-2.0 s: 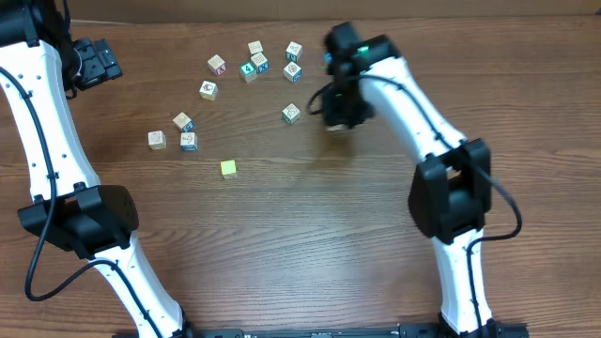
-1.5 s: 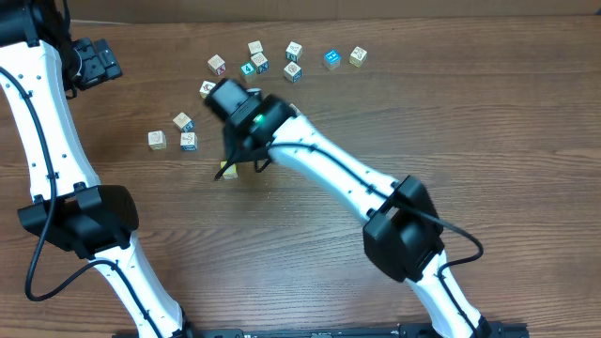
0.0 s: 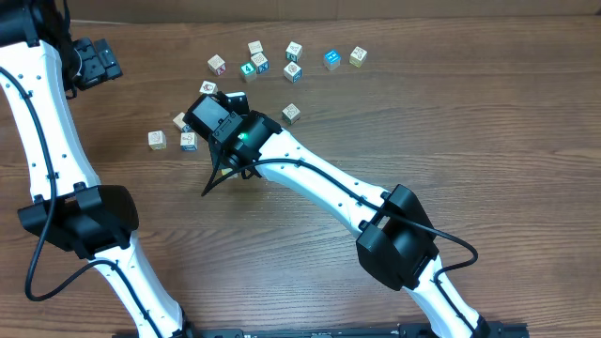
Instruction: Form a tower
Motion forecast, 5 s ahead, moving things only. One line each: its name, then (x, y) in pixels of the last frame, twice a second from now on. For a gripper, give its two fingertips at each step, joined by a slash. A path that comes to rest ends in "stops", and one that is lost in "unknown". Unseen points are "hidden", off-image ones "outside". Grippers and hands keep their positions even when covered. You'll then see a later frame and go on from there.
robot's right gripper: (235, 149)/(243, 147) (235, 149)/(243, 147) (235, 158)/(242, 156) (229, 166)/(238, 165) (227, 167)/(237, 165) (227, 166)/(237, 164) (228, 168)/(238, 167) (226, 169)/(241, 167) (218, 157)/(247, 152) (342, 102)/(384, 110) (474, 91)/(511, 115)

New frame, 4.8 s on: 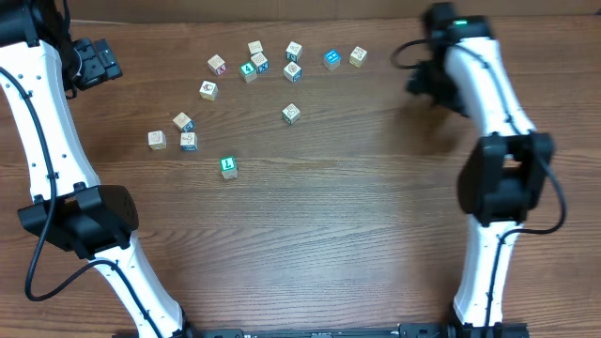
robot's left gripper: (64, 98)/(114, 76) (64, 98)/(114, 76) (64, 98)/(114, 76) (67, 85)/(114, 61) (109, 101)/(151, 74) (181, 122)/(225, 106) (179, 151)/(230, 137) (190, 153)/(237, 139) (212, 161)/(241, 152) (213, 168)/(240, 160) (217, 167)/(234, 162)
robot's right gripper: (424, 96)/(464, 113) (513, 83)/(546, 112) (533, 83)/(564, 115) stops

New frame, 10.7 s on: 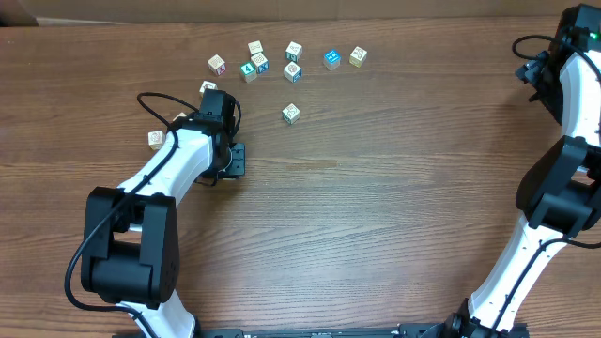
robot's left gripper: (222, 170)/(233, 170) (214, 172)/(240, 171) (210, 147)/(247, 146) (177, 90)/(225, 87) (134, 100)/(178, 80) (120, 101)/(149, 85) (144, 136)/(172, 125) (162, 137)/(189, 128) (177, 140)/(202, 135) (183, 139)/(197, 136) (184, 141)/(197, 138)

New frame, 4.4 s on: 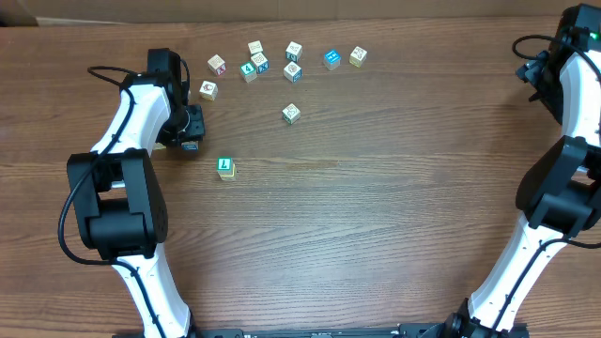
robot's left gripper: (183, 139)/(197, 136) (183, 141)/(197, 139) (186, 141)/(194, 139) (176, 122)/(184, 121) (162, 109)/(170, 107) (170, 117)/(178, 115) (169, 118)/(177, 116) (178, 109)/(187, 107) (202, 123)/(211, 122) (212, 130)/(221, 129) (216, 136)/(225, 136)

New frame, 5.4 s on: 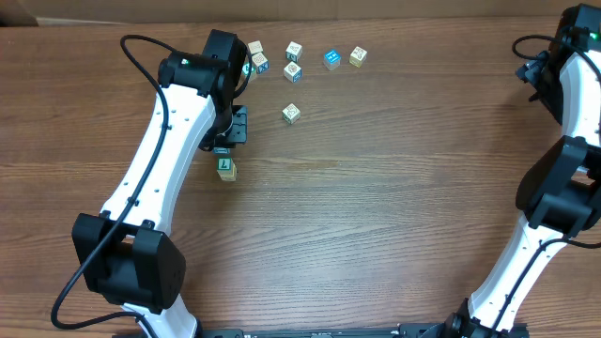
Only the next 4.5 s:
robot's left gripper: (216, 141)/(224, 142) (208, 139)/(216, 139) (213, 142)/(220, 141) (210, 141)/(218, 140) (214, 146)/(221, 146) (215, 157)/(223, 156) (217, 157)/(224, 156) stops

